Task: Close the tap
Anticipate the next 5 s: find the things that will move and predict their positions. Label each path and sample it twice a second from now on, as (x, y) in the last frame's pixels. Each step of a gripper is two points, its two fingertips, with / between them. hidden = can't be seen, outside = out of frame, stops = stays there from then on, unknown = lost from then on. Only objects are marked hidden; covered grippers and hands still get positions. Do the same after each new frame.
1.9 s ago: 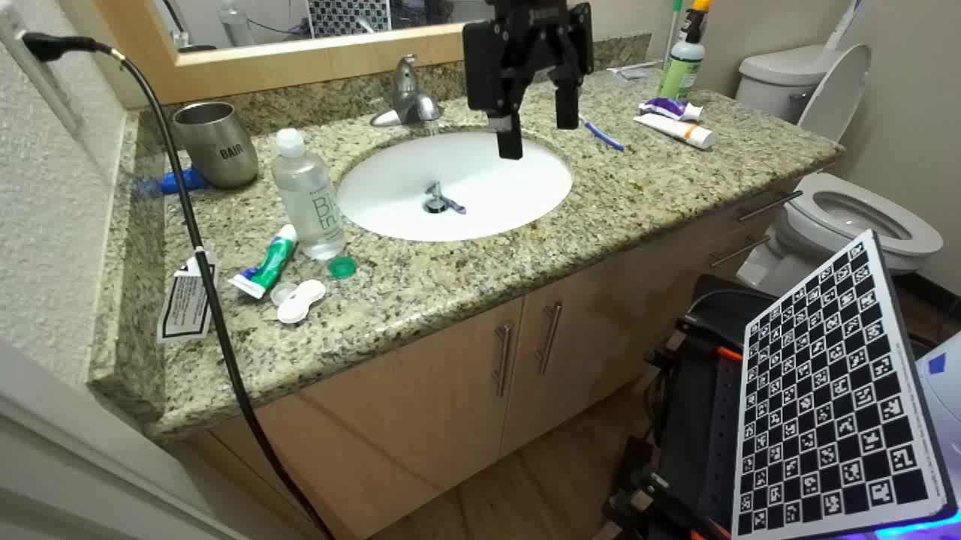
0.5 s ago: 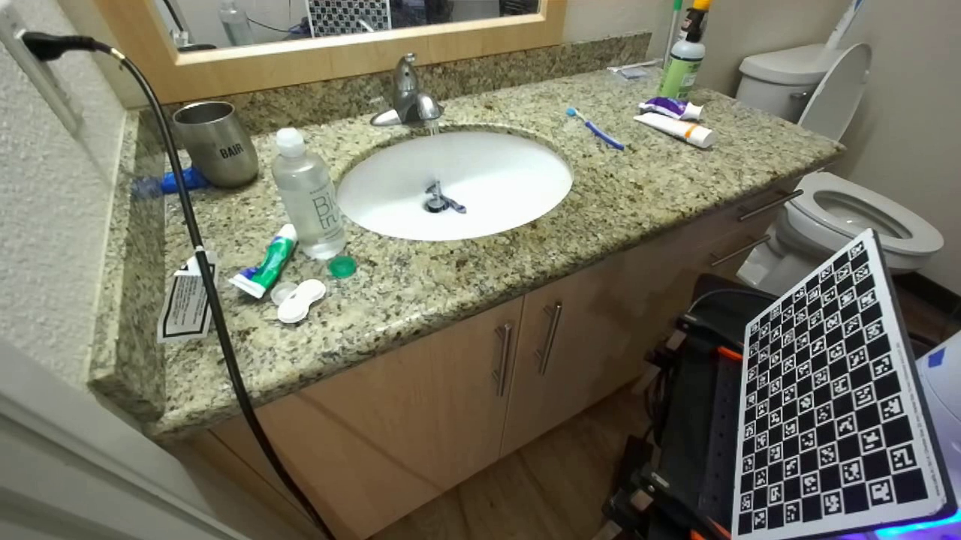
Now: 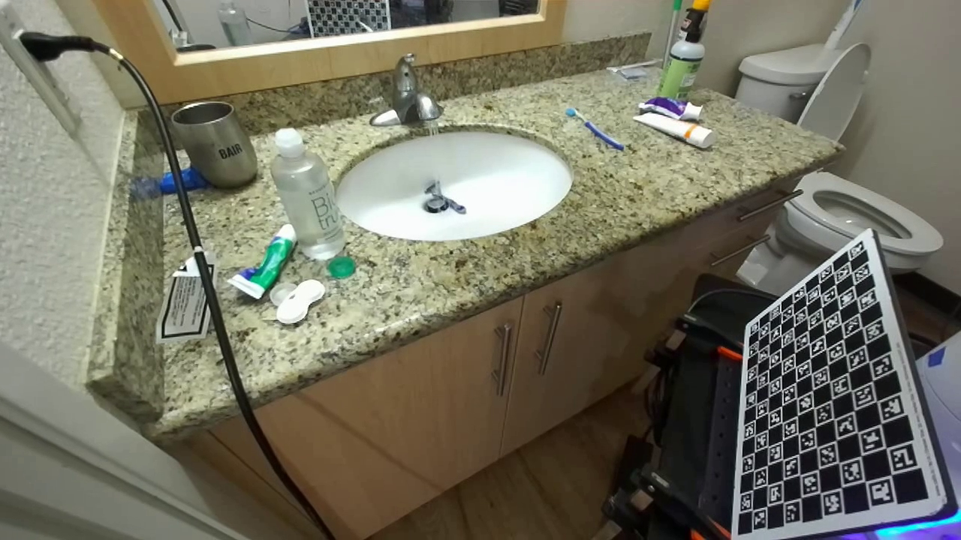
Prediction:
gripper: (441, 2)/outside (463, 22)/(411, 13) (468, 41)/(418, 34) (458, 43)/(408, 33) (455, 59)/(407, 50) (461, 57)/(413, 51) (465, 58)/(417, 53) (481, 83)/(433, 85) (477, 48)/(427, 46) (481, 38)/(430, 36) (468, 59)/(419, 56)

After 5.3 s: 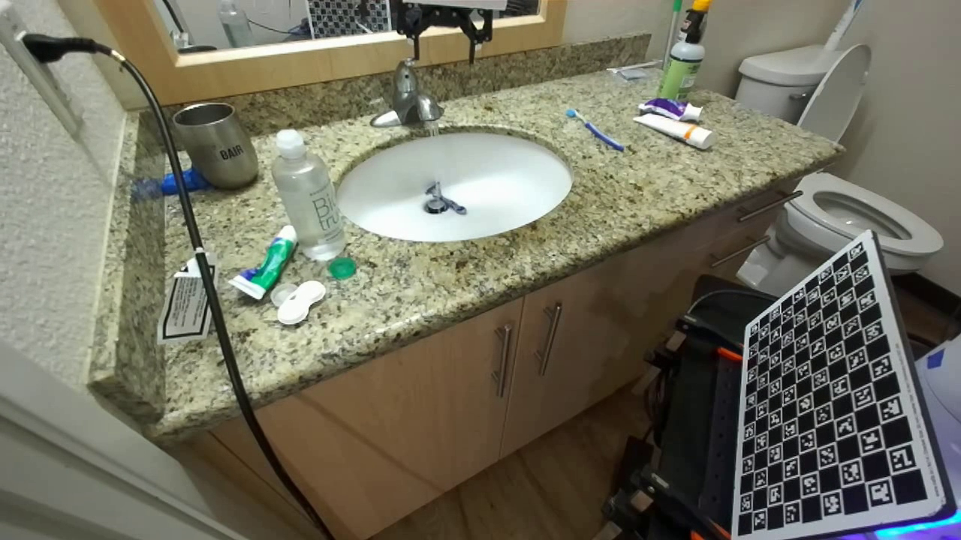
gripper: (468, 59)/(419, 56) (460, 54)/(411, 48) (463, 58)/(414, 54) (474, 66)/(425, 67) (475, 78)/(425, 83) (449, 3)/outside (452, 33)/(400, 26) (455, 41)/(403, 34) (456, 41)/(405, 34) (485, 84)/(439, 87) (464, 56)/(417, 56)

